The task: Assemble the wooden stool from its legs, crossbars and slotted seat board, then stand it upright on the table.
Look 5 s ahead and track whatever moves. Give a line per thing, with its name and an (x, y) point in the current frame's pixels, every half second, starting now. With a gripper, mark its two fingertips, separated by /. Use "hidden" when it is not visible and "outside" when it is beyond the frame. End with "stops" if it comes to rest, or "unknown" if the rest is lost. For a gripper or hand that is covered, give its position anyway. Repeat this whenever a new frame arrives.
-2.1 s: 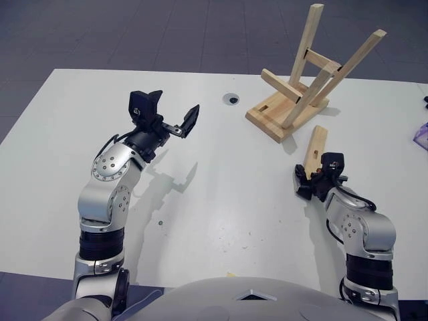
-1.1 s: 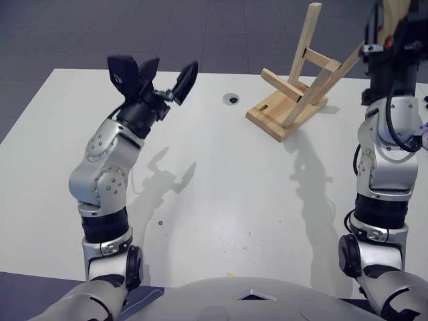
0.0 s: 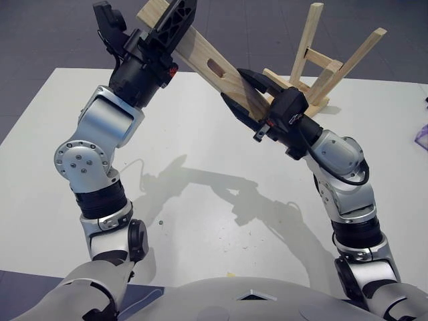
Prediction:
wooden stool leg with slot: (211, 66) (211, 66) (170, 56) (148, 57) (156, 60) (167, 71) (186, 83) (212, 96) (197, 97) (201, 96) (201, 96)
wooden stool frame with slotted seat: (308, 84) (308, 84) (308, 84) (308, 84) (308, 84) (297, 88) (281, 96) (262, 105) (261, 105) (259, 105) (251, 104)
left gripper: (182, 15)/(194, 0) (184, 11)/(194, 1) (140, 16)/(147, 7) (120, 21)/(126, 11) (130, 23)/(136, 15) (148, 34)/(156, 29) (173, 46)/(181, 44) (203, 59)/(212, 60) (188, 61)/(197, 63) (195, 61)/(204, 63) (197, 62)/(206, 64)
right gripper: (221, 93)/(237, 68) (220, 92)/(237, 68) (245, 86)/(270, 62) (336, 26)/(366, 25) (298, 85)/(321, 71) (290, 90)/(310, 80) (279, 100)/(295, 90) (265, 112)/(276, 100) (264, 112)/(276, 100) (262, 112)/(274, 100) (254, 115)/(265, 102)

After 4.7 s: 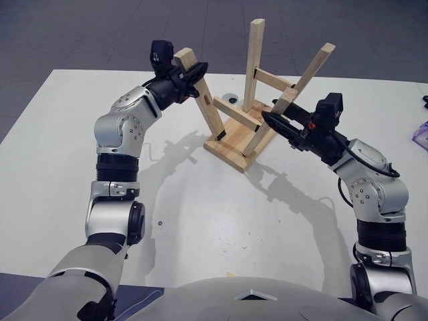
wooden stool leg with slot: (203, 96) (200, 96) (197, 96) (204, 102) (206, 104) (206, 104) (204, 105) (202, 107) (201, 108) (200, 109) (163, 98)
wooden stool frame with slotted seat: (257, 104) (247, 103) (242, 100) (247, 103) (250, 105) (251, 106) (247, 105) (243, 104) (241, 103) (239, 103) (211, 105)
left gripper: (198, 62)/(207, 64) (196, 62)/(205, 64) (194, 65)/(204, 67) (197, 69)/(214, 75) (203, 75)/(218, 80) outside (213, 37)/(249, 51) (192, 7)/(231, 9) (157, 0)/(195, 0) (121, 0)/(157, 0) (90, 41)/(127, 31)
right gripper: (261, 112)/(273, 100) (249, 117)/(260, 103) (242, 114)/(254, 100) (240, 121)/(254, 111) (252, 96)/(267, 85) (261, 74)/(278, 65) (252, 80)/(273, 69) (263, 55)/(283, 52) (272, 63)/(296, 60) (276, 81)/(307, 76) (232, 143)/(255, 123)

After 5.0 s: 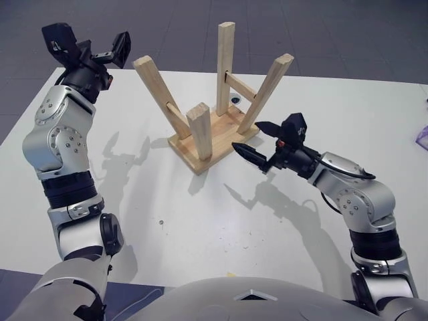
wooden stool leg with slot: (163, 98) (164, 98) (160, 98) (174, 104) (182, 110) (183, 110) (181, 108) (176, 98) (172, 100) (167, 108) hidden
wooden stool frame with slotted seat: (211, 105) (213, 104) (209, 104) (220, 105) (226, 107) (227, 107) (226, 107) (224, 108) (223, 111) (223, 113) (234, 118)
left gripper: (90, 41)/(127, 31) (142, 142)/(165, 167) (183, 135)/(204, 161) (209, 137)/(220, 153) (218, 142)/(228, 159) (219, 136)/(238, 161) (214, 135)/(234, 153) (205, 139)/(217, 152) (196, 142)/(204, 151) (191, 138)/(199, 145) (193, 133)/(200, 138)
right gripper: (232, 143)/(255, 123) (267, 140)/(290, 127) (264, 138)/(288, 124) (264, 136)/(288, 123) (264, 137)/(289, 123) (264, 139)/(289, 125) (263, 142)/(287, 128) (264, 155)/(282, 138) (267, 155)/(280, 135) (273, 144)/(281, 133) (270, 150)/(278, 143)

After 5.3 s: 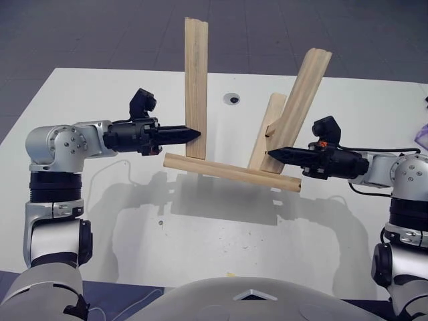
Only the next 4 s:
wooden stool leg with slot: hidden hidden (190, 150) (190, 150) hidden hidden (200, 111) (203, 86) (203, 86)
wooden stool frame with slotted seat: (241, 122) (232, 135) (232, 135) (232, 135) (234, 128) (237, 113) (241, 77) (241, 70) (241, 70)
left gripper: (195, 130)/(201, 134) (190, 134)/(194, 135) (140, 126)/(158, 147) (172, 158)/(181, 184) (181, 152)/(188, 170) (184, 130)/(188, 138) (173, 72)/(175, 65) (118, 36)/(121, 30) (91, 31)/(122, 27)
right gripper: (267, 153)/(276, 150) (262, 147)/(269, 147) (297, 167)/(310, 148) (273, 188)/(289, 161) (272, 174)/(284, 155) (280, 144)/(288, 137) (311, 74)/(314, 79) (340, 51)/(351, 54) (309, 90)/(344, 96)

